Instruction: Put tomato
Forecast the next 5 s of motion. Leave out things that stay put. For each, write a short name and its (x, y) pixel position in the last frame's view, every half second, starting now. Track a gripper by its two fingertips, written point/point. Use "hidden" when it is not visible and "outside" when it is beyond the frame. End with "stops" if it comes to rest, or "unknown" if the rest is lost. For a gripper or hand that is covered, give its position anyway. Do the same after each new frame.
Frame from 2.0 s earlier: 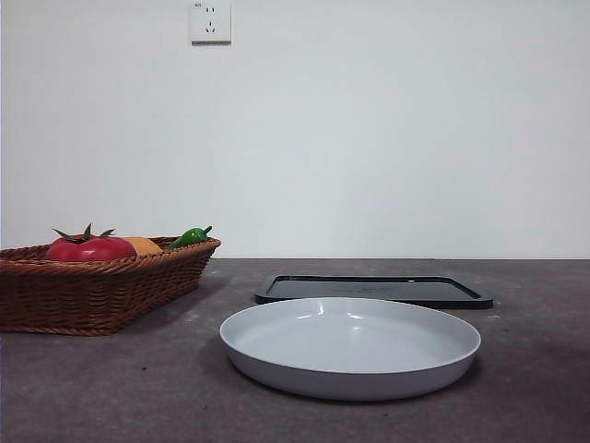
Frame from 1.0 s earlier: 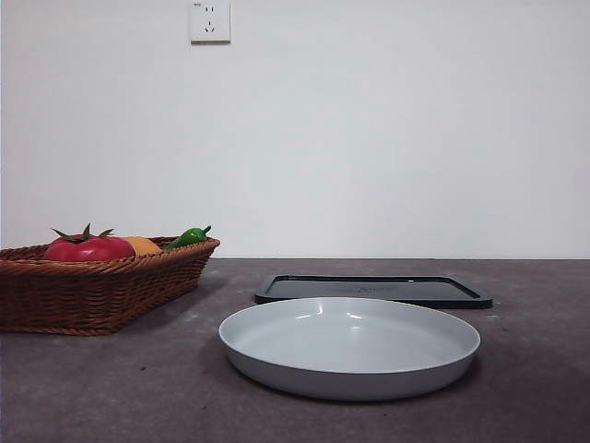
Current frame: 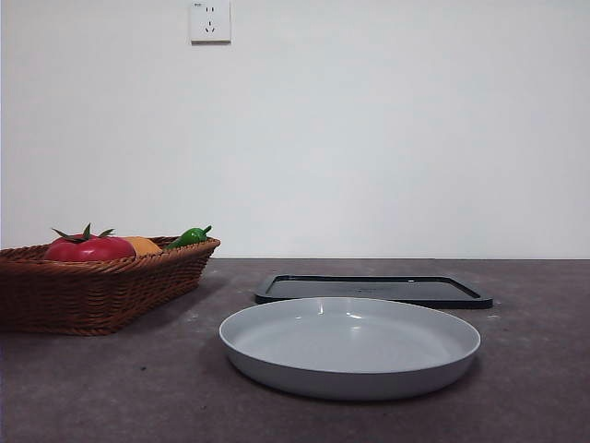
red tomato: (90, 273) (90, 273) (90, 273) (90, 273) (90, 273) (90, 273) (90, 273) (90, 274) (89, 274) (89, 267) (143, 144)
left gripper: outside outside outside outside (56, 65)/(12, 85) (105, 150)/(49, 163) (126, 213)/(69, 220) (128, 249)/(70, 249) (126, 255)/(76, 252) (125, 246)/(76, 242) (174, 120)/(118, 125)
right gripper: outside (568, 21)/(573, 30) (556, 19)/(567, 35) (535, 0)/(584, 63) stops

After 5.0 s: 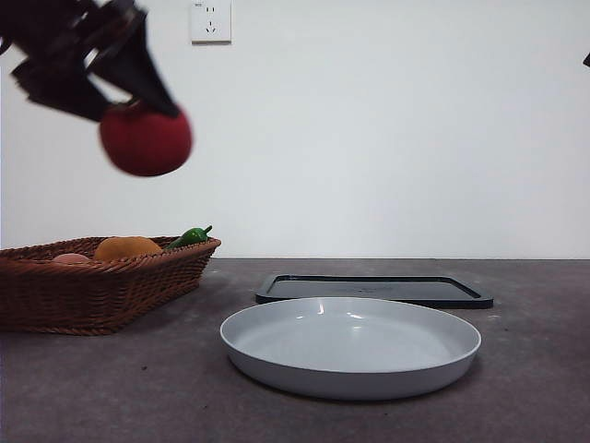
red tomato: (146, 138) (248, 168) (316, 253) (334, 303) stops
left gripper: (176, 114)/(120, 120) (278, 140)/(221, 149) (351, 230)/(290, 229) (373, 286)/(304, 274) (356, 231)/(279, 231) (277, 94)/(207, 129) (126, 5)/(59, 72) (61, 0)/(3, 73) (67, 0)/(9, 71) stops
right gripper: (535, 0)/(584, 64) (535, 0)/(584, 64) (535, 0)/(584, 64) (535, 0)/(584, 64) (535, 0)/(584, 64) (533, 0)/(582, 63) (524, 0)/(572, 60) (492, 24)/(542, 86) (373, 129)/(429, 169) (293, 234)/(362, 248) (286, 301)/(373, 288)

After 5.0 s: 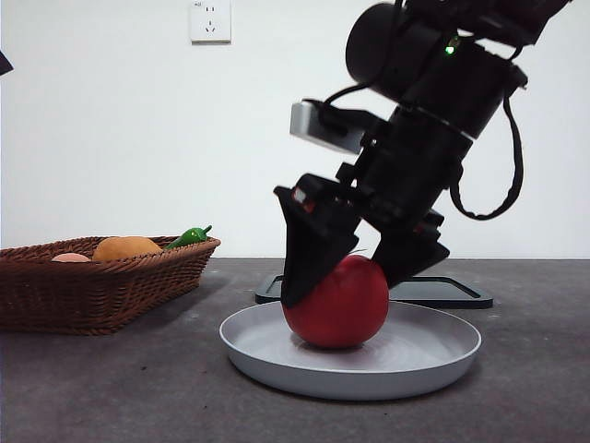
red tomato: (335, 302) (333, 293) (347, 204) (362, 244) (364, 264) stops
left gripper: (69, 0)/(12, 70) (70, 0)/(13, 69) (71, 0)/(14, 69) (71, 0)/(14, 69) (71, 0)/(14, 69) (71, 0)/(14, 69) (71, 0)/(14, 69) (71, 0)/(14, 69) (71, 0)/(14, 69) (64, 2)/(18, 57) (37, 8)/(31, 18)
right gripper: (286, 304)/(373, 290) (292, 299)/(367, 280) (315, 207)/(373, 201) (333, 246)/(385, 241) (336, 260)/(390, 256) (339, 213)/(398, 217) (401, 50)/(462, 74) (490, 0)/(544, 43) (525, 0)/(575, 74) (530, 6)/(571, 67) (548, 29)/(554, 38)

